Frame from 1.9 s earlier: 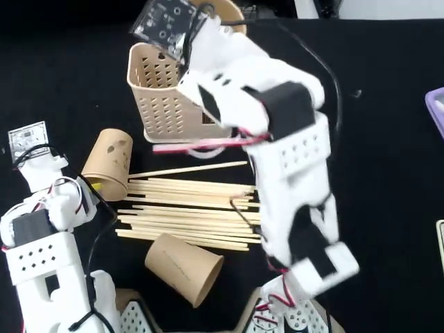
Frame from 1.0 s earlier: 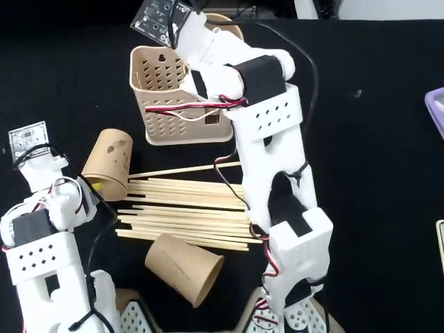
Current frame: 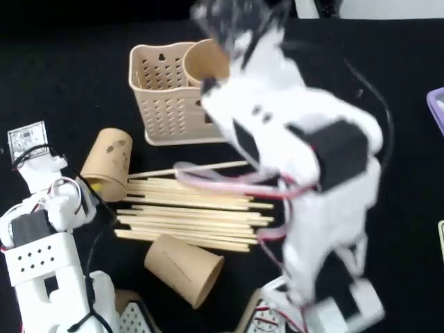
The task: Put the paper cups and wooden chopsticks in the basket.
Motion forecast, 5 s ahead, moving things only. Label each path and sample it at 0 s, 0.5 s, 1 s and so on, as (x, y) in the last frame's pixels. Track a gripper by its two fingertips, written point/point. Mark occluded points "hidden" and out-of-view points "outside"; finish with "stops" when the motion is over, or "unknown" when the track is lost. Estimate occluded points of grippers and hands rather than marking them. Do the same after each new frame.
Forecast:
brown paper cup: (185, 269) (183, 270) (182, 272) (183, 270) (184, 269) (177, 266) (190, 268) (218, 160) (231, 66) (224, 35) (215, 34)
right gripper: (205, 82)/(226, 69) (207, 166)/(224, 136) (208, 250)/(222, 203) (207, 277)/(216, 225) (201, 279)/(207, 244) (191, 266)/(194, 244) (201, 256)/(204, 243) (243, 151)/(250, 144) (259, 56)/(268, 55) (248, 30)/(257, 29) (241, 25)/(250, 24)

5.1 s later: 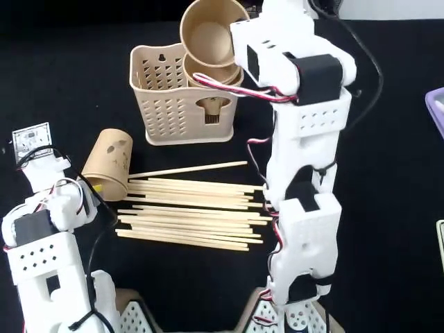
brown paper cup: (214, 35) (212, 53) (212, 60) (212, 67) stops
left gripper: (102, 187)/(94, 191) (102, 187)/(94, 191) (96, 187)/(88, 190) (90, 186)/(82, 189) (92, 178)/(83, 176) (97, 186)/(87, 182) (96, 182)/(86, 178) (95, 183)/(84, 179) (88, 182)/(74, 181) (111, 164)/(85, 172) (110, 150)/(89, 166)
right gripper: (239, 25)/(249, 24) (233, 46)/(244, 43) (239, 52)/(255, 47) (244, 58)/(265, 51) (269, 150)/(283, 146) (268, 185)/(280, 182) (266, 186)/(278, 183) stops

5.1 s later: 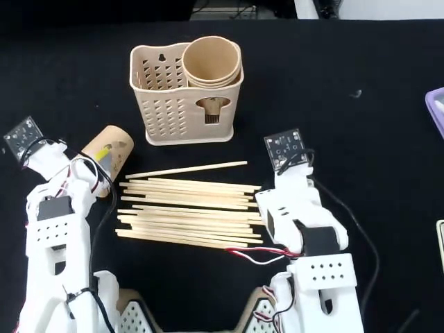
brown paper cup with leaf print: (102, 160) (65, 151) (21, 147) (49, 154) (66, 150) (68, 144) (62, 141) (44, 122) (50, 60) (135, 36) (183, 49)
left gripper: (110, 147)/(90, 165) (82, 156)/(72, 161) (61, 150)/(47, 154) (80, 146)/(70, 150) (102, 145)/(77, 144) (103, 143)/(72, 137) (91, 139)/(71, 134) (71, 118)/(63, 117) (82, 61)/(74, 62) (165, 50)/(156, 51) (209, 66)/(200, 62)

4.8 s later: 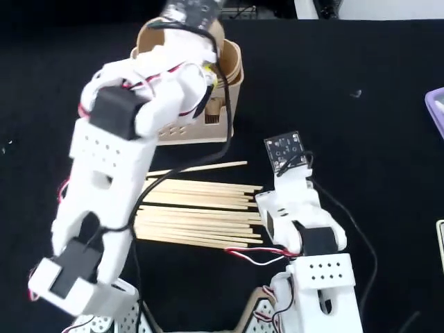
brown paper cup with leaf print: (180, 43) (189, 53) (199, 53) (204, 55) (209, 59) (211, 61) stops
left gripper: (207, 61)/(198, 58) (214, 69)/(206, 65) (223, 67)/(214, 63) (229, 57)/(218, 56) (235, 44)/(219, 47) (241, 21)/(212, 38) (181, 37)/(160, 43) (158, 48)/(143, 48) (192, 50)/(177, 53) (223, 57)/(208, 61) (225, 46)/(206, 51)

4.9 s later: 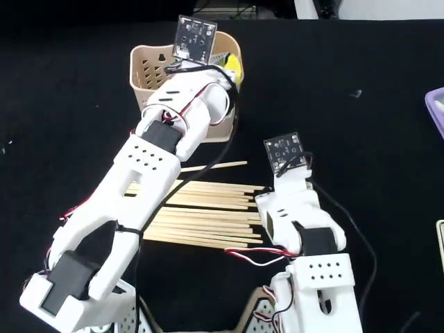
wooden chopstick: (189, 219) (189, 219) (189, 219) (185, 218) (182, 217) (179, 215) (188, 208) (191, 216) (189, 222) (186, 227) (185, 225)
wooden chopstick: (187, 226) (187, 226) (187, 226) (183, 227) (178, 228) (178, 229) (180, 227) (180, 227) (179, 230) stops
left gripper: (231, 53)/(214, 57) (200, 19)/(175, 26) (101, 126)/(90, 126) (97, 147)/(87, 149) (93, 167)/(84, 171) (90, 180)/(82, 185) stops
right gripper: (265, 191)/(277, 188) (265, 191)/(277, 188) (257, 197)/(269, 192) (241, 211)/(252, 204) (226, 225)/(234, 215) (217, 233)/(224, 222) (228, 230)/(235, 220) (234, 231)/(243, 211) (229, 235)/(239, 215) (222, 241)/(232, 222) (218, 240)/(227, 223)

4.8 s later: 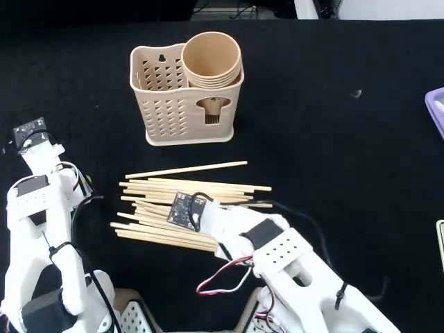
wooden chopstick: (185, 230) (186, 218) (188, 206) (189, 192) (188, 193) (192, 219) (195, 234) (194, 235) (192, 233) (185, 213) (174, 181)
wooden chopstick: (177, 235) (178, 228) (179, 220) (179, 212) (180, 215) (179, 230) (178, 237) (178, 238) (178, 233) (176, 214) (172, 187)
right gripper: (218, 244)/(228, 226) (218, 234)/(226, 219) (218, 224)/(225, 212) (219, 213)/(224, 204) (222, 216)/(227, 206) (221, 236)/(230, 217) (216, 252)/(226, 228) (213, 259)/(223, 234) (214, 252)/(222, 235) (212, 231)/(218, 222) (208, 208)/(213, 199)

